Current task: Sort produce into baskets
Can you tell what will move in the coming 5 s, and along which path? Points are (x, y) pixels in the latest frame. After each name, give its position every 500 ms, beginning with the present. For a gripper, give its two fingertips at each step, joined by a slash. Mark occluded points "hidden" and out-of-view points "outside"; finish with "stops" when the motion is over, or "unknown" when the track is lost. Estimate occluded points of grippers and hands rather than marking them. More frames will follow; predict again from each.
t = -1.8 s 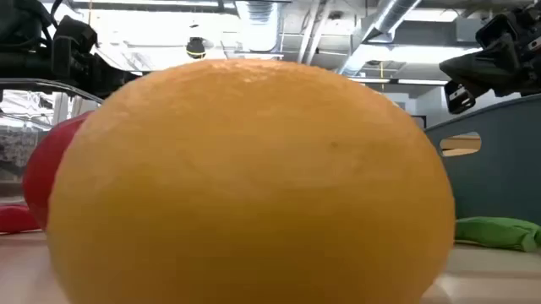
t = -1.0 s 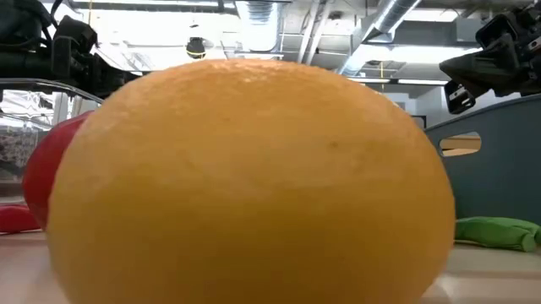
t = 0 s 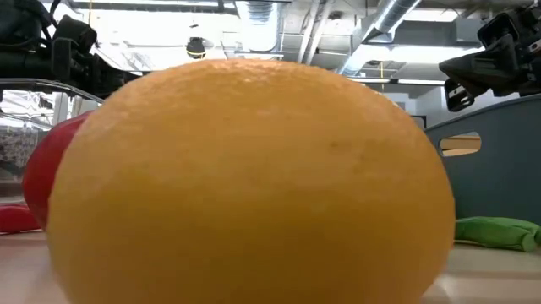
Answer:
robot's right gripper: (441, 69)/(439, 71) (441, 68)/(439, 70) (451, 47)/(430, 66) (456, 32)/(426, 63) (433, 41)/(433, 62) (410, 68)/(425, 78) (405, 120)/(426, 123) (415, 165)/(437, 163) (427, 197)/(448, 192) (431, 194)/(442, 191) (411, 160)/(422, 162)

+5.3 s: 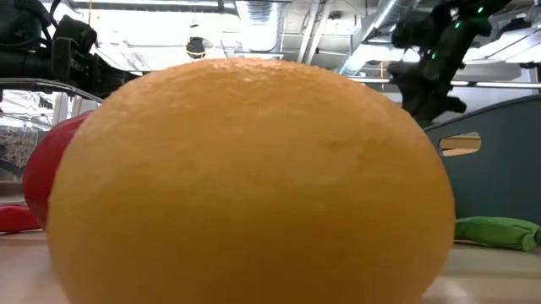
green leafy vegetable: (418, 132) (418, 107) hidden hidden hidden hidden hidden hidden hidden hidden hidden
robot's right gripper: (398, 127)/(408, 133) (396, 101)/(402, 112) (391, 112)/(397, 125) (385, 118)/(393, 135) (347, 105)/(357, 113) (359, 157)/(372, 160) (366, 194)/(380, 195) (370, 190)/(373, 191) (352, 128)/(354, 131) (385, 111)/(385, 114) (393, 129)/(392, 136)

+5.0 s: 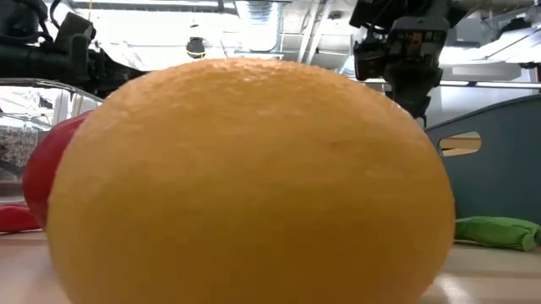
robot's left gripper: (151, 80)/(151, 78) (149, 78)/(150, 70) (144, 68)/(146, 56) (166, 75)/(173, 66) (168, 89)/(180, 79) (151, 111)/(168, 104) (153, 134)/(169, 130) (147, 155)/(163, 152) (146, 155)/(160, 153) (139, 154)/(156, 154) (132, 161)/(150, 162)
robot's right gripper: (393, 129)/(392, 136) (397, 136)/(396, 150) (397, 137)/(396, 152) (396, 137)/(396, 152) (398, 121)/(397, 136) (400, 100)/(403, 108) (400, 95)/(403, 103) stops

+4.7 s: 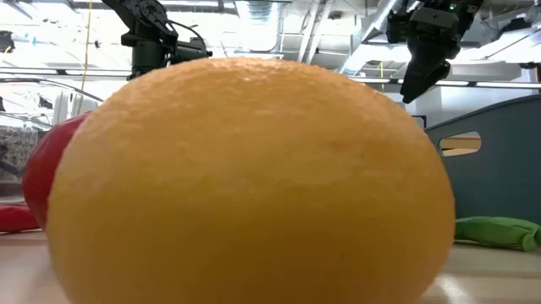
robot's left gripper: (139, 154)/(156, 154) (135, 162)/(154, 162) (126, 160)/(144, 163) (123, 171)/(141, 173) (125, 171)/(139, 174) (154, 148)/(167, 148) (162, 104)/(172, 96) (138, 84)/(141, 66) (120, 86)/(119, 67) (117, 85)/(116, 64) (125, 91)/(121, 68)
robot's right gripper: (400, 95)/(403, 103) (400, 95)/(403, 103) (401, 96)/(404, 103) (402, 96)/(405, 103) (402, 96)/(405, 103) (402, 96)/(405, 103) (402, 96)/(405, 103) (402, 96)/(405, 103) (402, 96)/(405, 103) (402, 96)/(405, 103) (421, 104)/(423, 110)

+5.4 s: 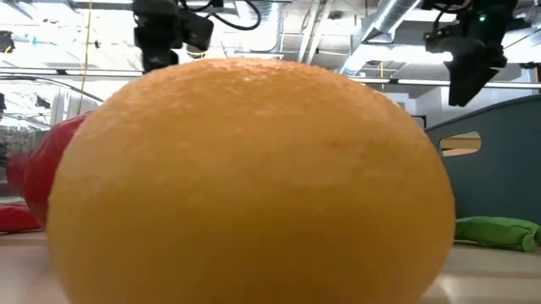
tan basket: (444, 167) (444, 167) (444, 167) (444, 167) (444, 167) (444, 167) (444, 167) (444, 167) (444, 167) (441, 160) (438, 150)
robot's left gripper: (165, 102)/(163, 89) (213, 98)/(215, 86) (214, 97)/(215, 86) (214, 97)/(214, 89) (214, 97)/(215, 90) (215, 97)/(215, 89) (215, 97)/(214, 90) (210, 99)/(208, 93) stops
robot's right gripper: (450, 106)/(460, 106) (456, 117)/(470, 116) (465, 130)/(480, 125) (482, 132)/(501, 130) (466, 138)/(488, 140) (460, 144)/(480, 146) (458, 145)/(479, 146) (453, 143)/(479, 147) (470, 164)/(493, 162) (485, 183)/(507, 176) (502, 198)/(520, 187)

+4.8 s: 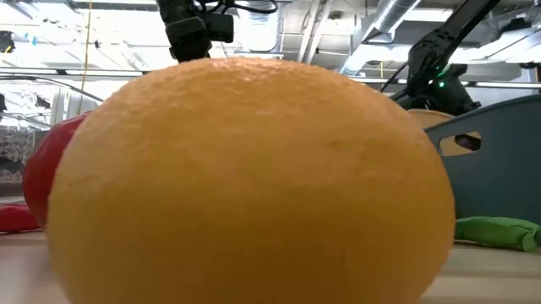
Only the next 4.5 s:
yellow lemon: hidden hidden hidden hidden (471, 106) (489, 82) (523, 98) (539, 111) hidden hidden
tan basket: (438, 150) (438, 150) (442, 160) (444, 167) stops
robot's left gripper: (210, 99)/(208, 92) (210, 99)/(208, 92) (210, 99)/(208, 92) (206, 81)/(205, 73) (197, 60)/(195, 49) (200, 63)/(197, 47) (198, 73)/(194, 55) stops
robot's right gripper: (497, 195)/(515, 184) (504, 198)/(519, 188) (502, 194)/(516, 186) (474, 157)/(489, 153) (464, 104)/(470, 113) (498, 72)/(483, 94) outside outside outside outside

